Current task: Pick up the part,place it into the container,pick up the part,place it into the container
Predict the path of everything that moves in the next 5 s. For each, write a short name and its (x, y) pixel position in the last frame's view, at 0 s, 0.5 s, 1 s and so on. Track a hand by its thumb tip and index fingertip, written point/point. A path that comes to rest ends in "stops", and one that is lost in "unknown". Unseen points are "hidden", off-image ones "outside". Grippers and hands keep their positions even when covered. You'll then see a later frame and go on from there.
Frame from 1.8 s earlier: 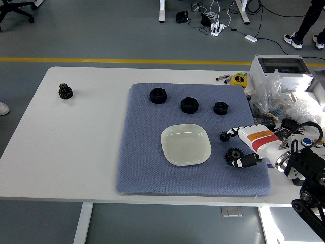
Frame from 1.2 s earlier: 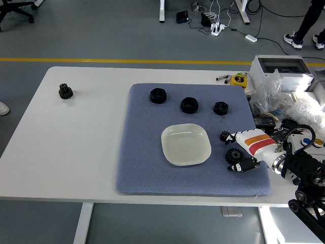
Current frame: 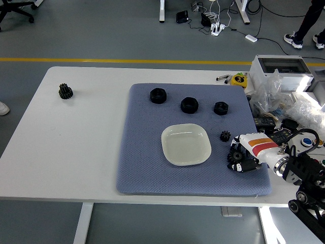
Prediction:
large black gear: (236, 156) (226, 148) (198, 144) (182, 145) (181, 148) (179, 152) stops
white and black robot hand: (227, 166)/(231, 149) (218, 158)/(220, 142) (191, 155)/(191, 137) (177, 156)/(174, 138) (185, 145)/(179, 121) (195, 127)/(186, 90) (216, 133)/(214, 117) (219, 140)/(220, 128) (220, 142)/(222, 132) stops

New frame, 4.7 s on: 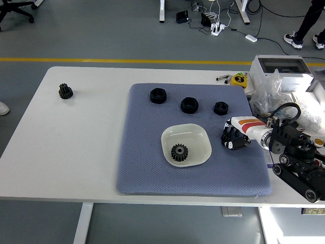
small black gear: (226, 138) (225, 137) (212, 130) (182, 145) (175, 144) (179, 149) stops
white and black robot hand: (223, 143)/(224, 133) (222, 142)/(222, 132) (211, 137)/(209, 125) (183, 154)/(178, 139) (176, 154)/(170, 139) (180, 158)/(175, 143) (179, 159)/(174, 143) (179, 151)/(173, 133) (193, 118)/(200, 100) (221, 97)/(224, 78) (279, 105)/(271, 105)

